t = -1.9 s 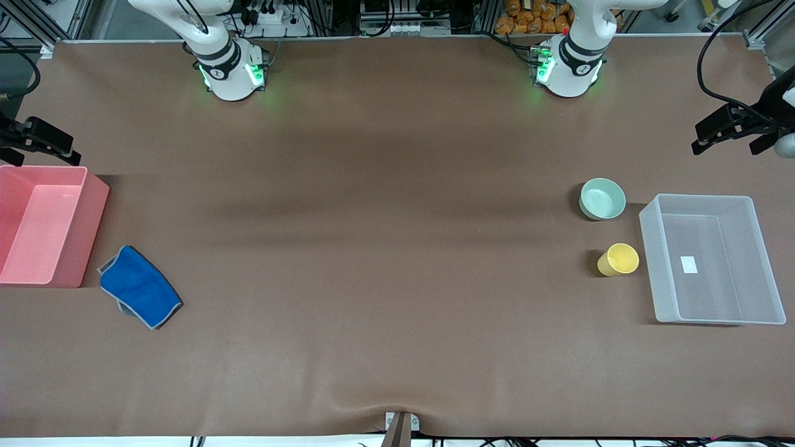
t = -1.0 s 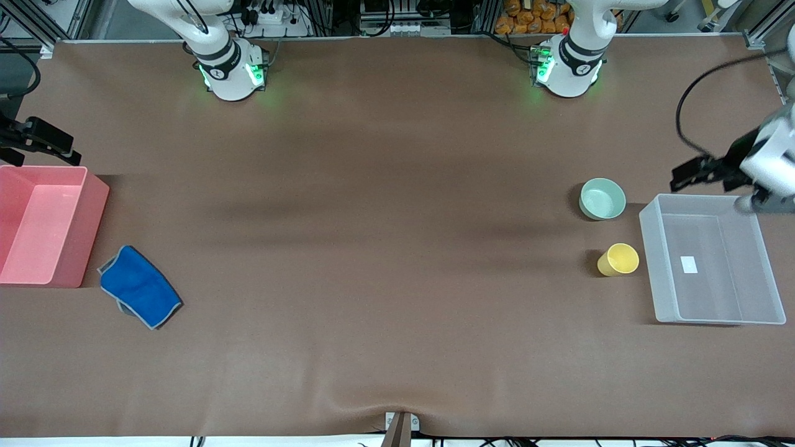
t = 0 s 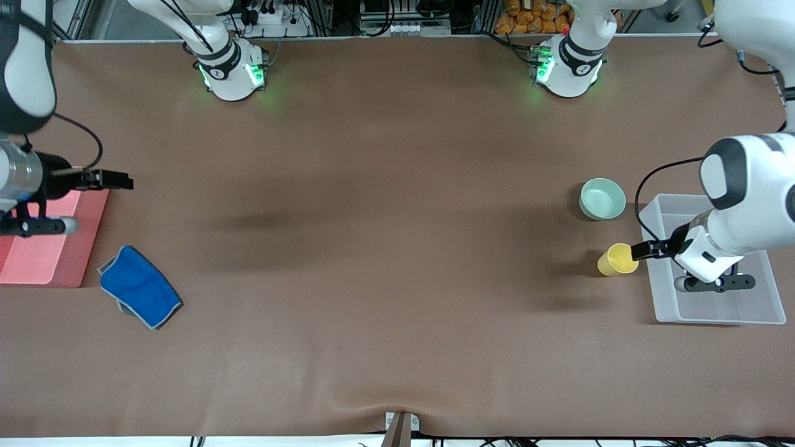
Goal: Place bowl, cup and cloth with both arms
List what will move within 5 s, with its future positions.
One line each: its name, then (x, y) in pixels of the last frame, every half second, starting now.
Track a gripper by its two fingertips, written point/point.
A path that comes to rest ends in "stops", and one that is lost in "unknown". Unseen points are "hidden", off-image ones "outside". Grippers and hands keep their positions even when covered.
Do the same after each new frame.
yellow cup: (617, 260) (617, 260) (617, 260) (617, 260) (622, 264) (684, 259) (722, 260) (699, 279) (697, 288) stops
robot's left gripper: (636, 255)/(674, 253) (623, 259)/(651, 258) (625, 256)/(646, 255) (623, 256)/(642, 255) (635, 259)/(636, 259) (692, 262)/(693, 262) (746, 258)/(747, 258) (718, 276)/(719, 275) (714, 286)/(715, 286) (699, 288)/(714, 287) (717, 285)/(740, 285)
robot's right gripper: (89, 186)/(131, 184) (133, 235)/(169, 234) (119, 239)/(154, 238) (114, 262)/(145, 256) (87, 299)/(122, 280) (86, 289)/(116, 270) (100, 289)/(128, 271) (105, 287)/(132, 270) (101, 292)/(129, 274) (103, 291)/(129, 275) (117, 287)/(121, 284)

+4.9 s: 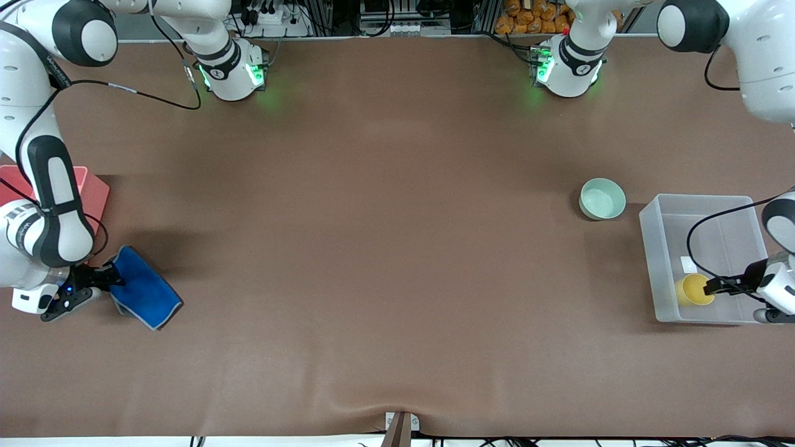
mint green bowl: (602, 199) (602, 199) (602, 199) (602, 199) (602, 199) (602, 199) (608, 199) (650, 200) (692, 201) (717, 209) (708, 228)
blue cloth: (144, 287) (137, 290) (125, 288) (82, 257) (28, 235) (21, 237) (16, 240) (25, 245) (35, 250) (41, 253) (42, 252)
robot's left gripper: (709, 289)/(732, 289) (736, 264)/(762, 262) (672, 231)/(695, 227) (617, 218)/(637, 213) (609, 201)/(629, 197) (616, 196)/(636, 192) (613, 200)/(628, 196) (617, 199)/(620, 199) (678, 202)/(681, 201) (748, 201)/(751, 201) (724, 228)/(727, 228)
robot's right gripper: (113, 288)/(123, 282) (118, 288)/(120, 288) (96, 278)/(97, 277) (58, 245)/(59, 244) outside outside outside (33, 247)/(35, 246) (34, 256)/(51, 246) (21, 266)/(54, 243) (39, 253)/(73, 235)

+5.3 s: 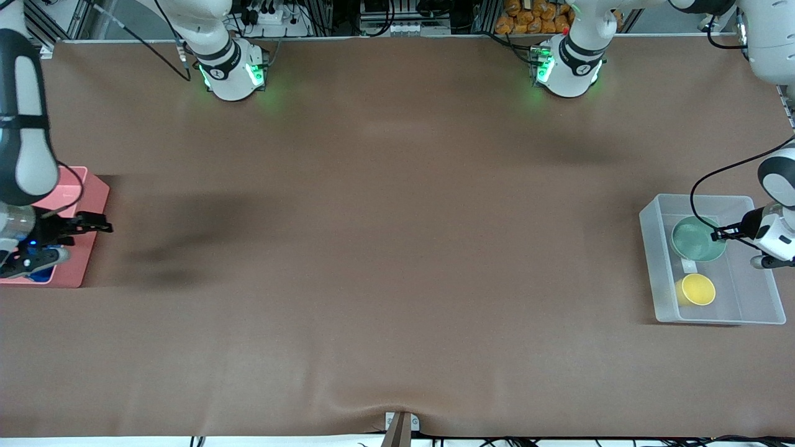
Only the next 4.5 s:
robot's left gripper: (716, 235)/(719, 234) (711, 237)/(714, 237) (706, 245)/(725, 243) (736, 245)/(774, 242) (745, 218)/(788, 214) (707, 180)/(752, 176) (722, 177)/(770, 172) (731, 187)/(782, 184) (721, 184)/(773, 183) (718, 185)/(769, 183)
robot's right gripper: (73, 241)/(108, 229) (111, 221)/(149, 218) (88, 186)/(131, 184) (68, 158)/(113, 158) (61, 146)/(108, 149) (53, 149)/(101, 154) (40, 150)/(88, 157) (32, 152)/(81, 159) (28, 151)/(76, 159) (24, 150)/(73, 158)

